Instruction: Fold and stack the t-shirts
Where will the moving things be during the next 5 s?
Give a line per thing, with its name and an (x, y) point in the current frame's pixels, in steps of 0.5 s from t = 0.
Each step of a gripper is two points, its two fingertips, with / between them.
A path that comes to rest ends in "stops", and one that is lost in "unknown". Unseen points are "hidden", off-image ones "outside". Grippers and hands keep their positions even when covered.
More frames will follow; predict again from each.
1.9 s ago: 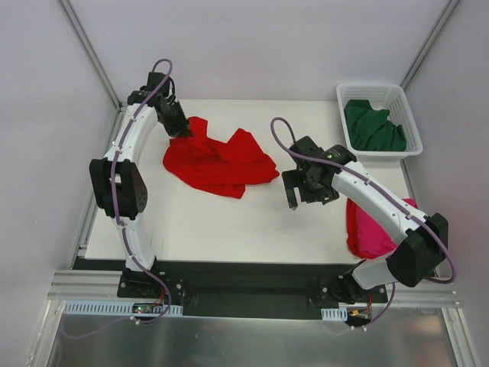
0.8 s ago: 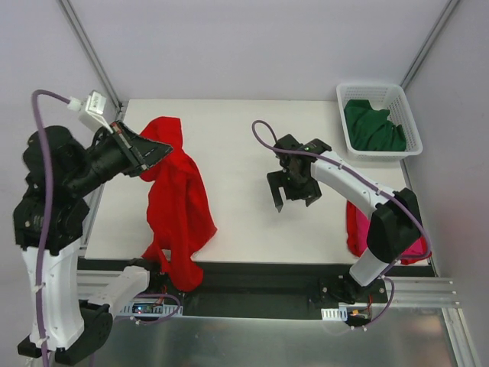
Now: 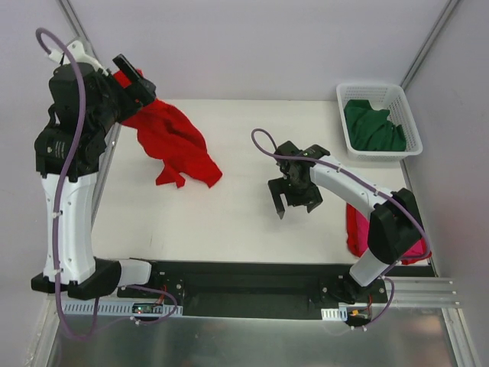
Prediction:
red t-shirt: (170, 138) (167, 160) (167, 161) (167, 161) (168, 161) (169, 161) (169, 164) (168, 166) (193, 193) (213, 207) (216, 205)
robot's left gripper: (124, 101)/(152, 86) (136, 118)/(163, 100) (181, 153)/(200, 138) (164, 176)/(187, 163) (149, 208)/(173, 198) (159, 226)/(181, 210) (139, 172)/(163, 157) (154, 186)/(164, 181) (193, 210)/(194, 210) (214, 223)/(215, 223) (197, 217)/(198, 217)
robot's right gripper: (282, 217)/(307, 211) (278, 216)/(303, 211) (281, 221)/(306, 215) (277, 221)/(302, 216) (265, 209)/(289, 204) (256, 203)/(279, 199) (253, 203)/(275, 200) (257, 210)/(280, 206) (255, 203)/(278, 200) (258, 193)/(281, 191) (264, 189)/(286, 188)

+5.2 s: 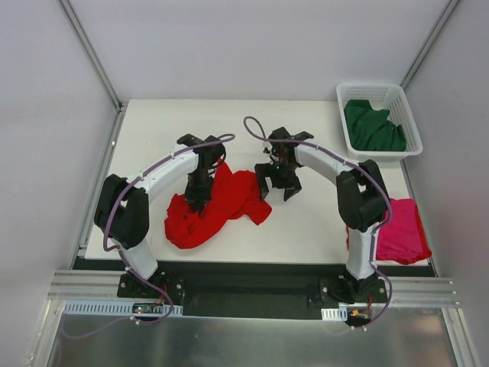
red t-shirt: (215, 204) (215, 196) (212, 185) (210, 181) (209, 183) (210, 185) stops
robot's left gripper: (198, 216)/(198, 216) (189, 199)/(190, 199) (185, 167)/(186, 167) (184, 175)/(185, 175) (184, 178)/(185, 178) (185, 176)/(186, 176) (180, 166)/(185, 166) (160, 181)/(188, 181) (161, 191)/(189, 191) (163, 195)/(191, 195) (163, 195)/(191, 195)
robot's right gripper: (261, 201)/(284, 199) (269, 220)/(269, 220) (281, 221)/(293, 219) (256, 215)/(277, 210) (246, 211)/(254, 209) (262, 208)/(263, 208) (278, 238)/(295, 231) (260, 213)/(281, 206) (263, 189)/(276, 187) (251, 187)/(264, 187) (259, 177)/(259, 177)

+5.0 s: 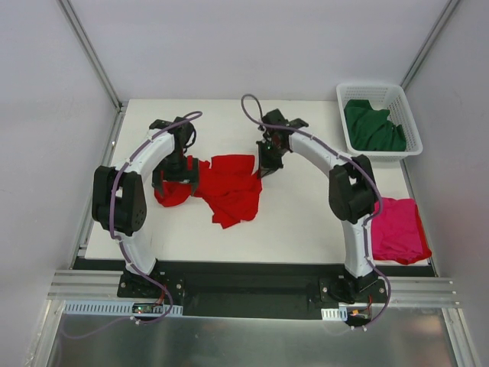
red t-shirt: (212, 186) (234, 166) (232, 167) (232, 167) (232, 167) (244, 177) (257, 186) (269, 196) (267, 196) (244, 198) (244, 198)
robot's left gripper: (163, 195)/(191, 195) (167, 195)/(195, 196) (173, 195)/(200, 196) (176, 197)/(204, 197) (175, 203)/(203, 202) (177, 197)/(205, 196) (180, 197)/(208, 195) (205, 177)/(226, 177) (209, 191)/(209, 191) (173, 196)/(178, 196) (172, 174)/(201, 173)
robot's right gripper: (259, 176)/(259, 176) (267, 144)/(290, 147) (263, 190)/(286, 191) (250, 184)/(272, 183) (265, 184)/(265, 184) (284, 169)/(285, 169) (296, 193)/(323, 189) (300, 188)/(325, 186) (299, 173)/(325, 174) (298, 172)/(323, 174) (297, 178)/(321, 181)

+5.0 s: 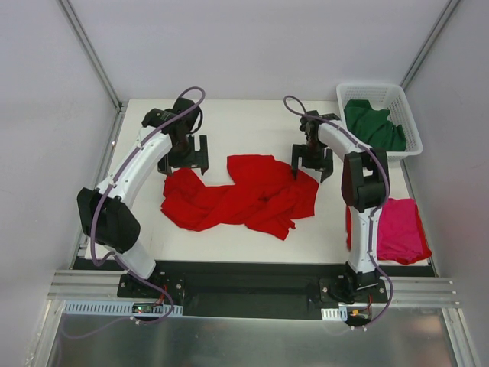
red t-shirt: (244, 198) (246, 193) (247, 188) (248, 183) (251, 187) (256, 197) (264, 206) stops
robot's left gripper: (171, 175)/(201, 174) (170, 177)/(200, 175) (175, 178)/(205, 175) (183, 179)/(213, 178) (181, 182)/(211, 181) (181, 180)/(211, 179) (181, 174)/(212, 173) (173, 176)/(202, 170) (168, 199)/(195, 189) (170, 215)/(196, 203) (171, 216)/(197, 204)
robot's right gripper: (297, 179)/(321, 181) (308, 169)/(308, 169) (310, 167)/(335, 171) (295, 197)/(320, 200) (296, 199)/(297, 199) (300, 221)/(302, 221) (285, 194)/(312, 194) (269, 186)/(292, 187) (261, 177)/(283, 173) (257, 179)/(278, 169) (263, 173)/(264, 173)

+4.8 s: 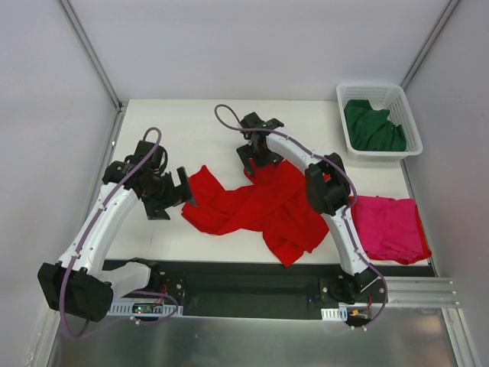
red t-shirt: (264, 206) (264, 197) (264, 194) (265, 196) (266, 197) (266, 197) (266, 197) (266, 197) (266, 197) (266, 195) (265, 192)
robot's left gripper: (170, 217)/(196, 205) (172, 213)/(199, 202) (175, 211)/(201, 199) (189, 225)/(216, 222) (212, 224)/(238, 225) (201, 213)/(223, 224) (206, 211)/(225, 222) (219, 223)/(234, 234) (225, 229)/(227, 229) (230, 199)/(231, 199) (176, 141)/(201, 151)
robot's right gripper: (255, 176)/(275, 166) (260, 163)/(261, 163) (266, 152)/(291, 145) (284, 211)/(308, 203) (288, 208)/(314, 200) (303, 205)/(330, 199) (318, 207)/(347, 207) (321, 210)/(351, 210) (323, 213)/(352, 213) (324, 215)/(353, 215) (323, 219)/(352, 218)

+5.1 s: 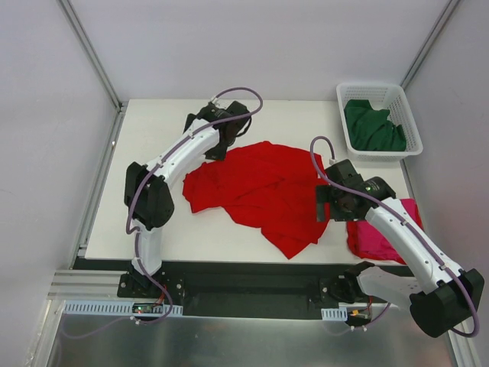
robot's left gripper: (177, 147)/(202, 157) (186, 191)/(212, 199) (210, 185)/(235, 191) (205, 186)/(228, 191) (209, 191)/(217, 193) (201, 194)/(218, 197) (200, 200)/(218, 204) (202, 202)/(219, 207) (211, 203)/(212, 204) (206, 173)/(207, 174) (132, 125)/(160, 126)
robot's right gripper: (322, 219)/(351, 218) (320, 220)/(348, 219) (319, 221)/(348, 220) (320, 225)/(349, 223) (320, 226)/(349, 224) (320, 226)/(348, 224) (320, 226)/(348, 224) (320, 227)/(348, 225) stops

